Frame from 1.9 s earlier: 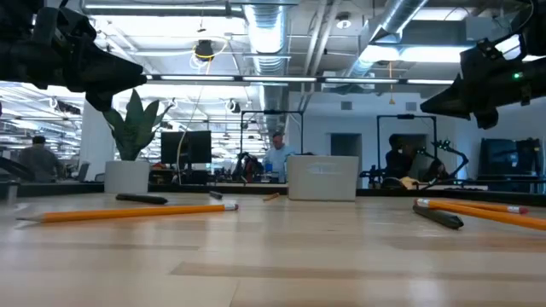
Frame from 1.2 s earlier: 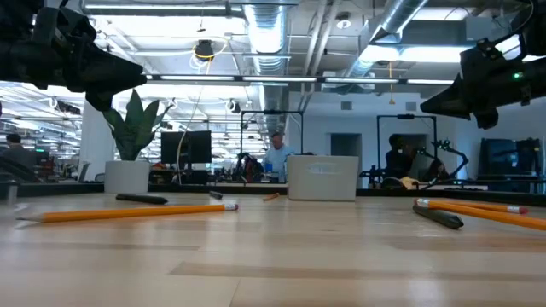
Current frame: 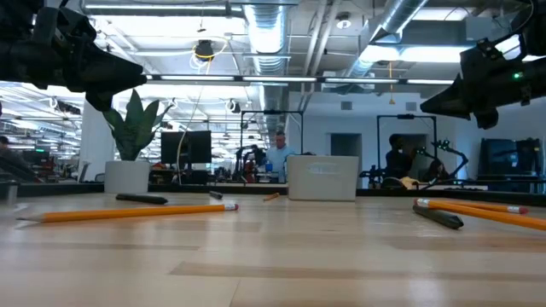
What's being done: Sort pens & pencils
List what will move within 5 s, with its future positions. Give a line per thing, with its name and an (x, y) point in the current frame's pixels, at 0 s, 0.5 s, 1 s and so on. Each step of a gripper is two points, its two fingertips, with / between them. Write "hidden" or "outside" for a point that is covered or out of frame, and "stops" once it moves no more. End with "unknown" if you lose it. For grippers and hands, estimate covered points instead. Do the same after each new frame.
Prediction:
robot's right gripper: (422, 108)/(423, 111) (422, 108)/(423, 111) (422, 108)/(423, 111) (422, 108)/(423, 111) (422, 108)/(423, 111) (422, 108)/(423, 111) (424, 83)/(426, 87) (430, 51)/(431, 55) (418, 31)/(417, 38) (419, 18)/(422, 28) (440, 35)/(446, 46)

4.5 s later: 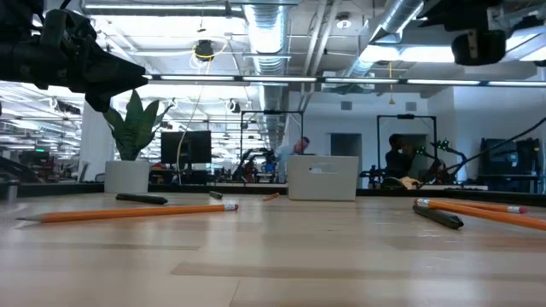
robot's left gripper: (148, 83)/(145, 75) (148, 83)/(145, 75) (148, 83)/(145, 75) (145, 72)/(140, 62) outside outside outside (93, 47)/(77, 12) (21, 42)/outside outside outside
robot's right gripper: (419, 18)/(422, 28) (440, 35)/(446, 46) (452, 65)/(468, 86) (451, 72)/(475, 105) (443, 75)/(468, 107) (430, 81)/(451, 111) (426, 83)/(445, 112) (428, 83)/(443, 113) (430, 82)/(442, 113) (424, 85)/(436, 114) (418, 88)/(431, 115)

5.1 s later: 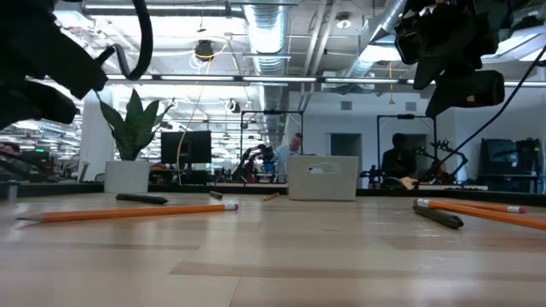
grey plastic basket: hidden hidden hidden (5, 135) (48, 81) (122, 51) (164, 67) (162, 87) (155, 90) (153, 89) (151, 116)
robot's left gripper: outside outside outside outside (68, 119)/(68, 119) (193, 67)/(193, 67) (197, 78)/(197, 78) (186, 89)/(186, 89) (179, 92)/(179, 92) (183, 93)/(183, 93) (187, 110)/(187, 110)
robot's right gripper: (418, 88)/(431, 116) (421, 90)/(431, 116) (421, 90)/(431, 116) (421, 90)/(431, 116) (423, 91)/(430, 117) (422, 90)/(429, 116) (383, 90)/(394, 114) (336, 78)/(347, 100) (325, 76)/(335, 96) (329, 86)/(340, 104) (329, 86)/(340, 105)

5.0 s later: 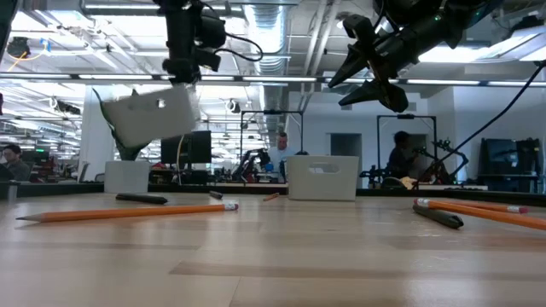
grey plastic basket: (151, 116) (154, 147) (157, 162) (159, 167) (161, 171) (162, 173) (164, 174) (171, 175) (181, 175) (192, 175) (202, 176)
black pen: (216, 195) (216, 195) (216, 195) (216, 195) (216, 195) (216, 195) (216, 195) (217, 195) (225, 195) (236, 195) (246, 195)
robot's left gripper: (187, 110)/(187, 110) (190, 139)/(190, 139) (200, 153)/(200, 153) (202, 153)/(202, 153) (192, 161)/(192, 161) (197, 165)/(197, 165) (195, 176)/(195, 176) (204, 181)/(204, 181) (227, 173)/(227, 174) stops

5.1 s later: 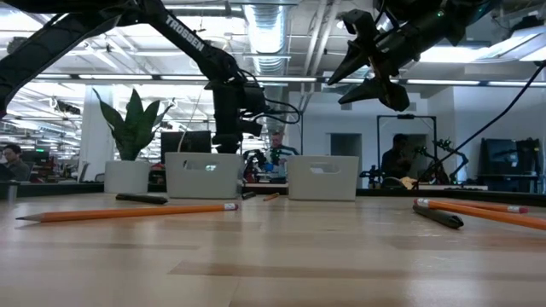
grey plastic basket: (204, 176) (200, 175) (182, 175) stops
robot's left gripper: (232, 173)/(231, 173) (213, 185)/(212, 186) (205, 186)/(204, 187) (203, 186)/(201, 187) (199, 185)/(197, 186) (219, 144)/(220, 142) (234, 82)/(238, 75) (234, 23)/(238, 13) outside outside outside
robot's right gripper: (329, 84)/(340, 103) (331, 88)/(343, 106) (332, 89)/(344, 108) (332, 89)/(344, 107) (332, 89)/(344, 108) (334, 92)/(346, 110) (337, 95)/(349, 113) (336, 92)/(348, 110) (339, 82)/(348, 103) stops

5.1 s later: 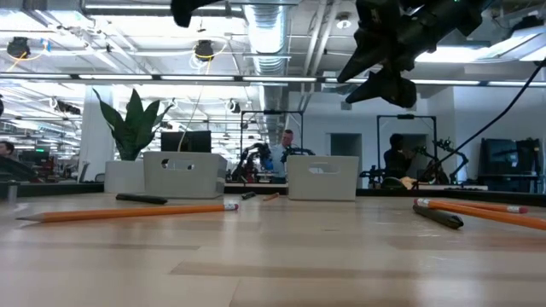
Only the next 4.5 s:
robot's left gripper: outside (223, 29)/(222, 6) (210, 36)/(207, 14) (187, 72)/(185, 52) (186, 75)/(184, 56) (186, 75)/(184, 55) (187, 77)/(186, 58) (186, 78)/(186, 59) stops
robot's right gripper: (340, 81)/(348, 102) (375, 119)/(391, 135) (408, 140)/(427, 150) (406, 139)/(425, 149) (418, 134)/(439, 148) (445, 98)/(465, 124) (463, 127)/(482, 153) (461, 190)/(482, 208) (466, 212)/(487, 226) (469, 213)/(486, 224)

